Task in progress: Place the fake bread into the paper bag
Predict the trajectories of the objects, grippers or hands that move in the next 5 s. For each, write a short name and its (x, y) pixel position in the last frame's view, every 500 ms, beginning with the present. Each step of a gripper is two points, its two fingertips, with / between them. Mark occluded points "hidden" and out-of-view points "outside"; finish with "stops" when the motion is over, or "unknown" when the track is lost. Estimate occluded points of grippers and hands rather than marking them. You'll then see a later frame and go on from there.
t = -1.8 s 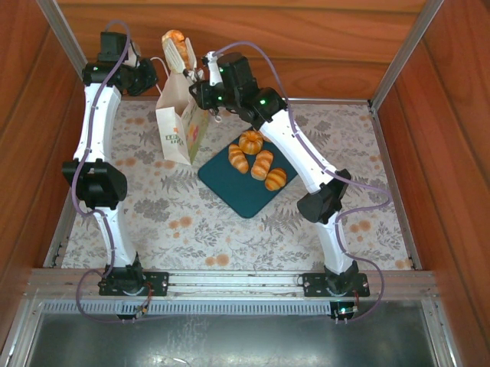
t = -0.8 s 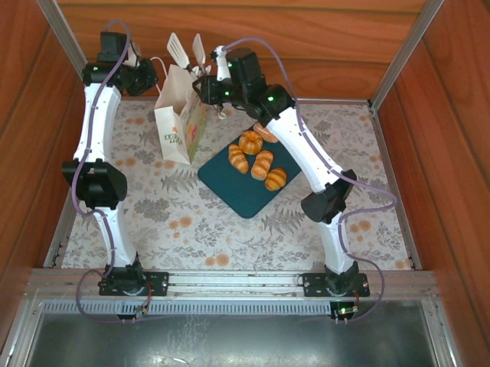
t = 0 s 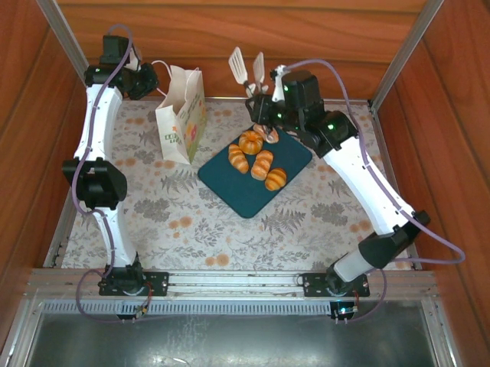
long ridged bread roll: (262, 165) (262, 165) (262, 165) (262, 165) (262, 165) (262, 165) (262, 165) (259, 152) (239, 113) (208, 87) (188, 62)
white slotted tongs: (256, 90) (279, 131) (275, 150) (272, 156) (269, 160) (267, 163) (266, 163) (266, 155) (251, 125) (225, 102) (204, 80)
robot's right gripper: (248, 102)/(262, 103) (268, 136)/(281, 140) (267, 155)/(280, 158) (265, 163)/(278, 167) (262, 170)/(275, 173) (259, 173)/(272, 176) (259, 172)/(269, 174) (260, 162)/(269, 165) (243, 131)/(251, 135) (213, 117)/(222, 119) (199, 91)/(209, 93)

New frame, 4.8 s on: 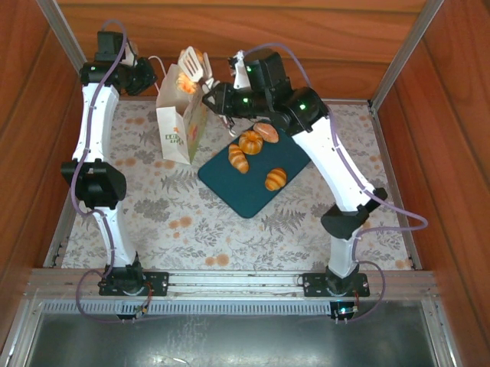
long ridged bread roll: (190, 71) (186, 63) (179, 60) (175, 56) (173, 51) hidden hidden hidden hidden hidden hidden
white slotted tongs: (210, 89) (199, 81) (193, 78) (190, 75) (188, 73) (188, 91) (190, 82) (228, 93) (248, 125) (248, 167) (249, 173)
robot's right gripper: (205, 100)/(213, 102) (196, 92)/(206, 93) (189, 90)/(199, 91) (186, 80)/(196, 81) (184, 83)/(194, 83) (185, 105)/(200, 104) (184, 97)/(199, 97) (223, 83)/(239, 83) (243, 151)/(257, 150) (243, 176)/(256, 174) (245, 185)/(258, 182)

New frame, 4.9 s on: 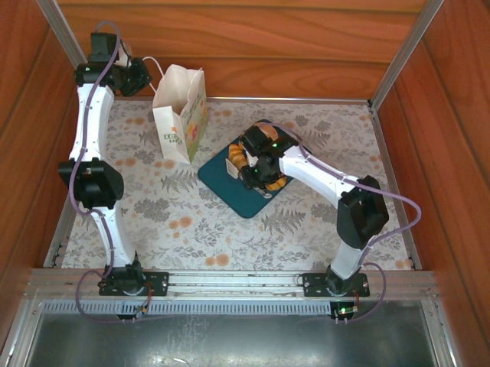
tapered croissant: (238, 158) (238, 158) (238, 158) (238, 159) (223, 115) (209, 71) (193, 40) (180, 52) (175, 71) hidden hidden
white slotted tongs: (250, 174) (249, 172) (248, 173) (248, 171) (237, 137) (227, 102) (214, 77) (200, 83) (195, 91) (195, 89) (208, 83)
robot's right gripper: (245, 185)/(258, 182) (245, 183)/(258, 179) (245, 183)/(256, 179) (245, 182)/(253, 180) (243, 170)/(251, 169) (233, 118)/(240, 117) (209, 89)/(216, 89) (197, 92)/(204, 91) (191, 106)/(200, 106) (189, 106)/(201, 106) (202, 85)/(214, 85)

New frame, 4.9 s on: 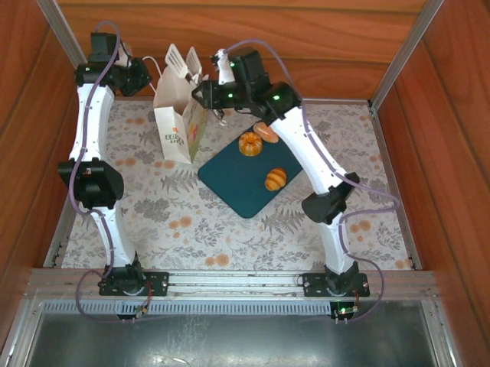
pumpkin-shaped bun: (250, 144) (250, 144) (250, 144) (250, 144) (250, 143) (250, 143) (250, 142) (251, 143) (249, 142) (237, 116) (217, 75)
white slotted tongs: (197, 82) (254, 89) (261, 148) (256, 157) (255, 156) (255, 155) (255, 153) (255, 153) (256, 154) (247, 134) (231, 99)
robot's right gripper: (194, 94)/(206, 94) (244, 101)/(257, 101) (255, 157)/(268, 156) (252, 165)/(266, 163) (253, 162)/(268, 161) (251, 161)/(265, 159) (251, 161)/(265, 160) (252, 161)/(263, 160) (254, 166)/(264, 165) (249, 145)/(260, 145) (237, 94)/(247, 95)

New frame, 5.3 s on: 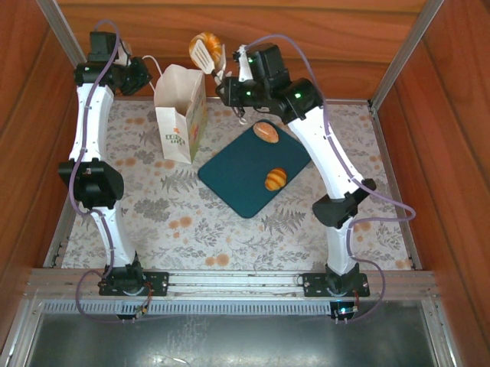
pumpkin-shaped bun: (206, 50) (188, 52) (180, 70) (175, 90) (176, 110) stops
white slotted tongs: (221, 79) (206, 80) (198, 91) (195, 92) (201, 86) (234, 80) (268, 139) (281, 168) (280, 178) stops
robot's right gripper: (218, 91)/(228, 91) (201, 91)/(211, 91) (194, 104)/(206, 104) (192, 105)/(205, 105) (193, 99)/(206, 100) (233, 87)/(246, 88) (265, 146)/(278, 148) (275, 187)/(289, 190) stops

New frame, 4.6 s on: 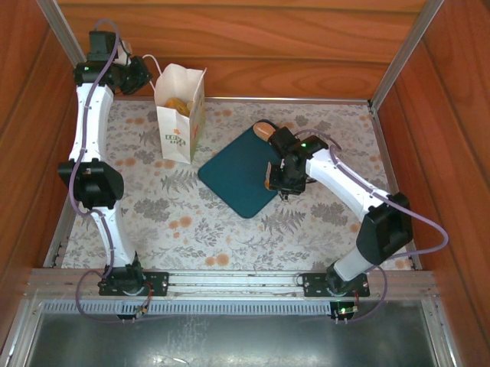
short striped croissant: (276, 179) (276, 179) (266, 154) (231, 81) (189, 63) (176, 74) (176, 89) (178, 103) (178, 109) stops
white slotted tongs: (279, 179) (279, 180) (276, 163) (250, 103) (209, 86) (194, 93) (211, 84) (234, 69) (274, 97) (277, 133) (275, 140)
robot's right gripper: (273, 189)/(287, 191) (274, 189)/(285, 191) (271, 175)/(280, 177) (248, 110)/(257, 113) (202, 96)/(211, 97) (191, 105)/(201, 105) (188, 111)/(202, 110) (199, 88)/(213, 88) (266, 109)/(279, 110) (272, 137)/(285, 137) (273, 153)/(286, 151)

